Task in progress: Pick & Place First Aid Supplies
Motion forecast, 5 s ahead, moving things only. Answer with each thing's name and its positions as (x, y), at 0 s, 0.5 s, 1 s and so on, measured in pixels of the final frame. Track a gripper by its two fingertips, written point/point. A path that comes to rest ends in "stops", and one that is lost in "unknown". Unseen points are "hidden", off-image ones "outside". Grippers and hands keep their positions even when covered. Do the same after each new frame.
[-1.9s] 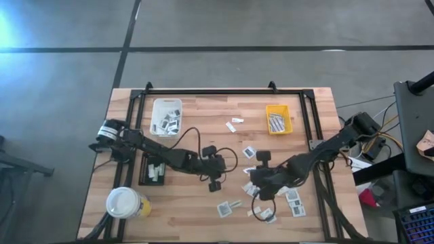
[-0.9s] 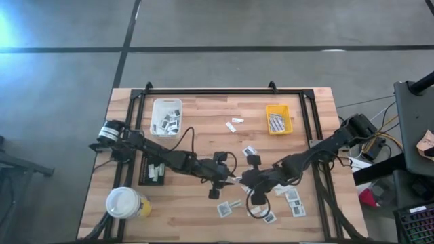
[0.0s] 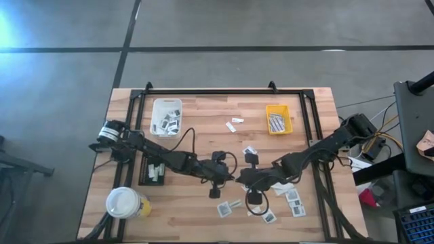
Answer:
white wipe packet: (235, 179) (235, 179) hidden hidden hidden hidden hidden hidden hidden hidden (166, 123)
robot's left gripper: (234, 178)/(234, 178) (230, 178)/(230, 178) (216, 163)/(216, 163) (196, 138)/(196, 138) (179, 123)/(179, 123) (171, 118)/(171, 118) (170, 118)/(170, 118) (169, 122)/(169, 122) (165, 117)/(168, 118) (178, 113)/(180, 115) (199, 136)/(201, 139)
robot's right gripper: (237, 181)/(237, 181) (237, 181)/(237, 178) (245, 183)/(245, 177) (246, 185)/(246, 181) (245, 184)/(245, 182) (245, 184)/(245, 182) (245, 184)/(245, 181) (245, 184)/(245, 181) (245, 184)/(245, 181) (249, 182)/(249, 180) (250, 182)/(250, 180)

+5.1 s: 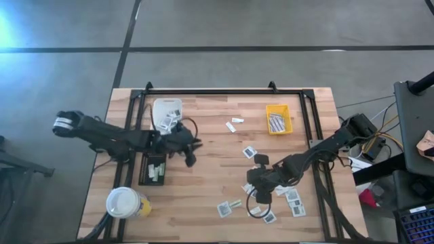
square white and grey wipe packet: (224, 209) (224, 209) (224, 209) (224, 209) (224, 209) (224, 209) (223, 201) (226, 186) (228, 177) (229, 174) (229, 173)
robot's left gripper: (201, 141)/(203, 144) (214, 176)/(214, 180) (223, 204)/(221, 207) (223, 209)/(221, 212) (222, 205)/(220, 208) (220, 203)/(219, 206) (217, 194)/(216, 197) (218, 180)/(218, 183) (224, 174)/(225, 177) (226, 175)/(226, 179) (225, 174)/(225, 174)

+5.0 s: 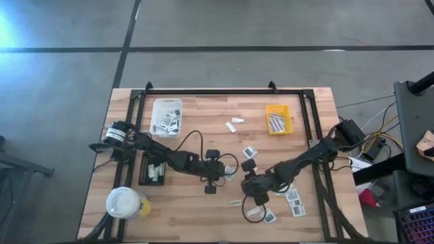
square white and grey wipe packet: (229, 173) (229, 171) (228, 171) (226, 170) (226, 170) (226, 170) (227, 170) (229, 170) (236, 169) (238, 171) (237, 174)
robot's left gripper: (225, 174)/(225, 174) (226, 172)/(226, 172) (224, 171)/(224, 171) (222, 173)/(222, 173) (222, 171)/(222, 171) (224, 173)/(224, 173) (225, 174)/(225, 174) (225, 169)/(225, 169) (223, 172)/(223, 172) (227, 171)/(227, 174) (232, 169)/(232, 177)
robot's right gripper: (243, 184)/(242, 183) (236, 181)/(235, 180) (235, 177)/(233, 175) (233, 176)/(230, 174) (233, 176)/(231, 174) (231, 172)/(229, 170) (230, 173)/(229, 171) (231, 172)/(231, 172) (241, 167)/(241, 166) (244, 172)/(244, 172) (241, 175)/(241, 175)

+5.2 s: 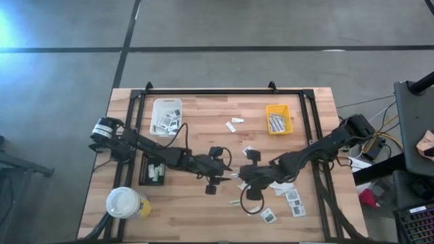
square white and grey wipe packet: (237, 175) (236, 175) (235, 174) (235, 169) (235, 168) (234, 166) (231, 163) (217, 150) (187, 120) hidden hidden
robot's left gripper: (232, 171)/(231, 178) (232, 173)/(232, 177) (232, 173)/(232, 173) (231, 169)/(231, 169) (231, 166)/(231, 166) (231, 166)/(231, 166) (230, 167)/(230, 167) (217, 153)/(217, 153) (185, 122)/(185, 122) (172, 122)/(172, 122) (168, 128)/(168, 128)
robot's right gripper: (239, 176)/(239, 176) (238, 176)/(238, 176) (238, 178)/(238, 175) (240, 176)/(240, 170) (235, 179)/(235, 177) (234, 169)/(234, 169) (238, 161)/(238, 161) (242, 161)/(242, 161) (246, 166)/(246, 166) stops

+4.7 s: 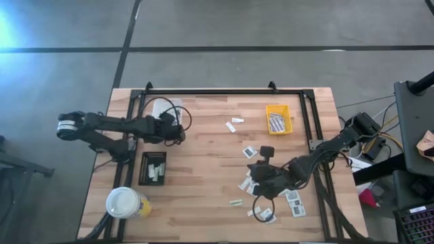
robot's left gripper: (169, 127)/(169, 127) (167, 126)/(168, 127) (168, 120)/(172, 122) (189, 122)/(192, 126) (209, 145)/(211, 149) (224, 178)/(224, 183) (229, 199)/(227, 203) (232, 204)/(230, 208) (234, 206)/(231, 210) (234, 206)/(232, 209) (234, 198)/(232, 202)

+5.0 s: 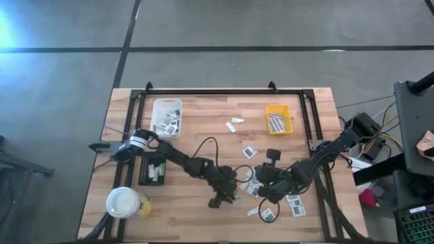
small pale green bandage: (236, 198) (239, 185) (239, 186) (239, 187) (238, 188) (238, 188) (238, 186) (238, 184) (238, 181) (241, 180) (243, 180)
robot's left gripper: (234, 198)/(232, 202) (236, 186)/(235, 190) (236, 188)/(234, 192) (235, 188)/(234, 192) (234, 190)/(233, 194) (234, 190)/(233, 194) (237, 190)/(235, 194) (236, 189)/(235, 193) (230, 179)/(228, 184) (228, 178)/(227, 182) (233, 177)/(232, 182)
robot's right gripper: (255, 168)/(255, 168) (255, 170)/(255, 170) (252, 185)/(252, 185) (248, 189)/(247, 188) (247, 189)/(244, 187) (243, 188)/(240, 187) (241, 189)/(239, 188) (240, 189)/(240, 189) (240, 184)/(240, 184) (245, 179)/(245, 179) (247, 181)/(247, 181)

